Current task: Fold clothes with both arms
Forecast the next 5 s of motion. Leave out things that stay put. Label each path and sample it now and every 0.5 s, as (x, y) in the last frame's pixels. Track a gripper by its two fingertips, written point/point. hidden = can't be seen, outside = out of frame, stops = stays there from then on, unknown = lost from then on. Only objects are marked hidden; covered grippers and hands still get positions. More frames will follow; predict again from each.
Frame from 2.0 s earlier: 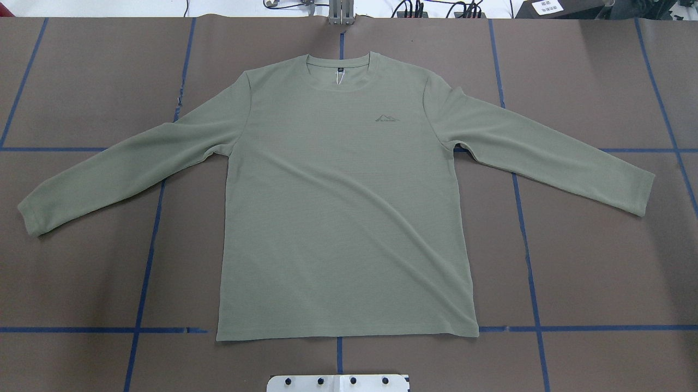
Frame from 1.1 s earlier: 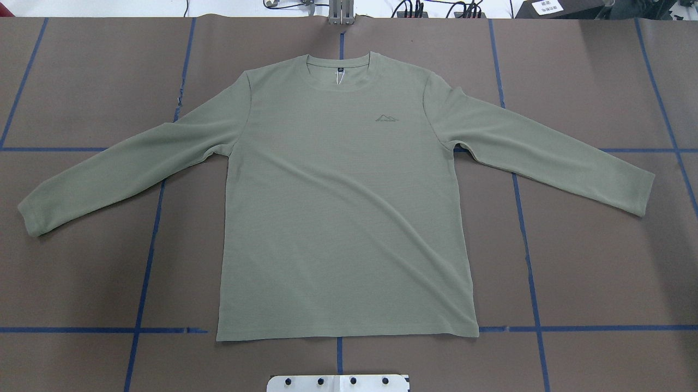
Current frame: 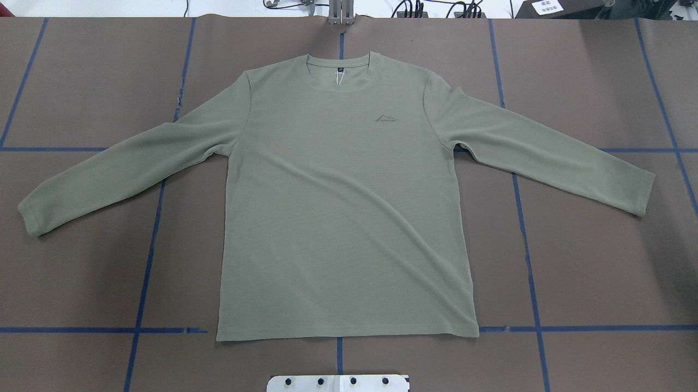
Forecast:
robot's right gripper: outside (663, 168)/(696, 160) (651, 180)/(682, 169) (633, 180)/(665, 173) (631, 182)/(663, 174) (629, 185)/(661, 177) (630, 187)/(663, 179) (631, 188)/(661, 181) (634, 185)/(644, 182) (635, 180)/(636, 179) (618, 167)/(619, 167)

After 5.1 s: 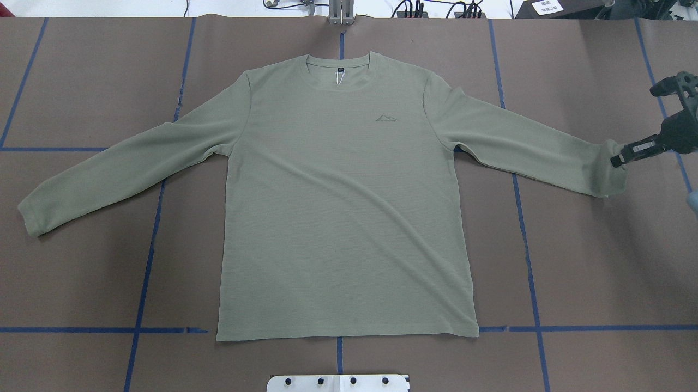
green long-sleeve shirt: (339, 191) (334, 191) (327, 191) (321, 193) stops
robot's left gripper: outside outside outside outside outside outside outside outside outside outside outside/(0, 152)
robot's right gripper: (614, 164)/(615, 164) (546, 132)/(547, 132) (451, 92)/(452, 93) (337, 71)/(338, 71) (280, 93)/(281, 92) (257, 109)/(258, 109) (259, 117)/(261, 117) (248, 124)/(251, 124) (206, 121)/(239, 116) (207, 121)/(252, 116) (262, 122)/(308, 121)

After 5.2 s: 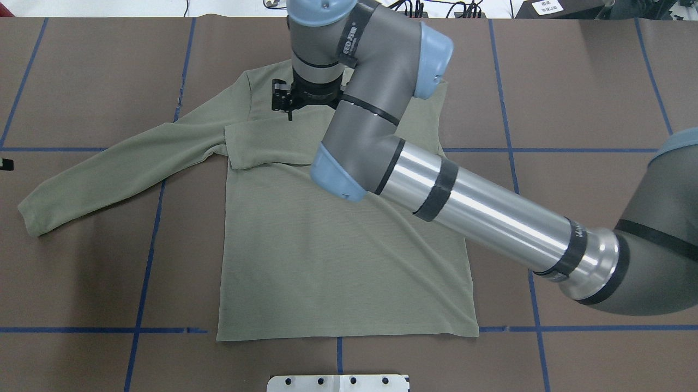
robot's left gripper: outside/(11, 166) outside/(33, 181) (12, 203)/(49, 199) (12, 208)/(49, 204) (14, 209)/(47, 206) (16, 209)/(44, 207) (24, 209)/(39, 207) (32, 206)/(32, 205) (39, 201)/(39, 201) (93, 160)/(94, 160) (143, 125)/(144, 125)
robot's right gripper: (294, 117)/(339, 117) (405, 121)/(451, 117) (470, 120)/(516, 113) (476, 118)/(522, 111) (477, 117)/(523, 110) (478, 118)/(525, 111) (478, 118)/(524, 111) (478, 117)/(525, 110) (488, 122)/(535, 115) (512, 126)/(559, 120) (532, 121)/(579, 114)

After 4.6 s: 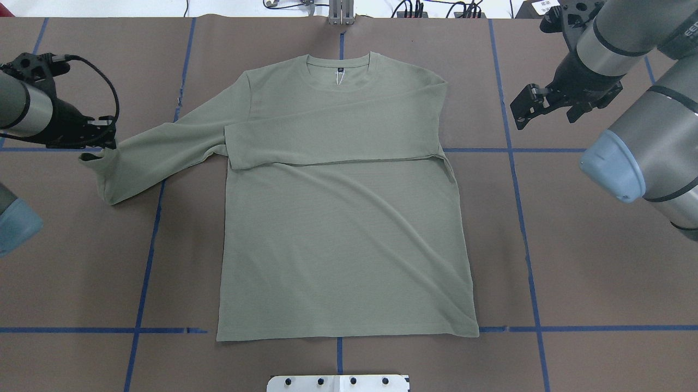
green long-sleeve shirt: (328, 195) (334, 195) (342, 199) stops
robot's left gripper: (111, 146)/(112, 146) (166, 118)/(167, 117) (261, 91)/(262, 91) (378, 78)/(379, 77) (432, 107)/(433, 106) (440, 144)/(441, 143) (455, 178)/(471, 164) (427, 154)/(464, 129) (357, 167)/(398, 150) (256, 196)/(301, 188) (200, 222)/(246, 218)
robot's right gripper: (518, 125)/(566, 119) (540, 123)/(587, 116) (597, 132)/(643, 122) (640, 141)/(685, 130) (649, 143)/(694, 133) (648, 142)/(693, 132) (642, 138)/(686, 128) (635, 137)/(678, 128) (599, 138)/(641, 134) (541, 177)/(580, 178) (494, 237)/(534, 239)

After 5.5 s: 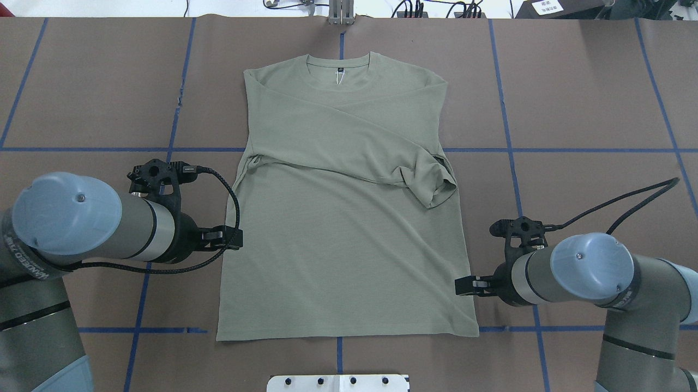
robot's left gripper: (190, 247)/(236, 243) (197, 262)/(243, 258) (198, 263)/(244, 258) (198, 262)/(244, 258) (198, 262)/(244, 258) (197, 263)/(243, 258) (197, 265)/(243, 260) (206, 314)/(251, 304) (209, 344)/(253, 333) (210, 344)/(249, 334) (211, 341)/(248, 331)
robot's right gripper: (462, 289)/(503, 290) (456, 315)/(497, 314) (450, 325)/(488, 324) (453, 328)/(485, 327) (458, 329)/(485, 328) (467, 329)/(473, 329) (464, 328)/(466, 328) (461, 322)/(463, 322) (461, 313)/(463, 313) (461, 310)/(464, 310) (463, 307)/(465, 308)

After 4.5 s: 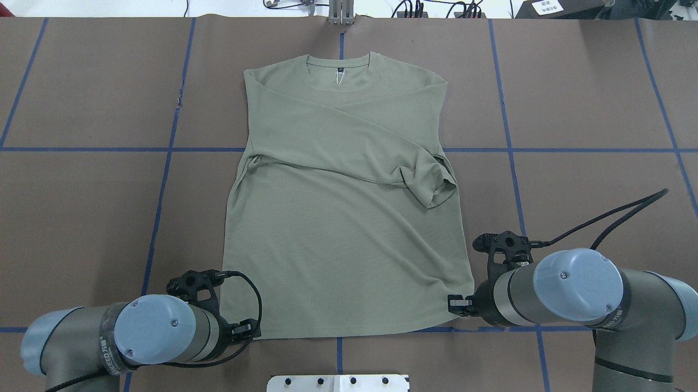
green long-sleeve shirt: (345, 201) (345, 201) (345, 201) (345, 201) (343, 201) (343, 201) (347, 214) (352, 240) (353, 262) (351, 242) (349, 209)
robot's left gripper: (210, 344)/(249, 334) (211, 341)/(248, 331) (213, 337)/(245, 329) (220, 335)/(239, 330) (228, 332)/(233, 331) (231, 330)/(234, 329) (231, 334)/(234, 334) (224, 379)/(227, 378) outside (219, 375)/(222, 374) (213, 292)/(216, 291)
robot's right gripper: (461, 310)/(464, 310) (463, 307)/(465, 307) (463, 306)/(466, 306) (464, 305)/(466, 305) (464, 305)/(466, 305) (469, 300)/(471, 301) (487, 309)/(489, 309) (509, 343)/(512, 343) (521, 375)/(524, 375) (505, 316)/(507, 316) (488, 241)/(491, 242)

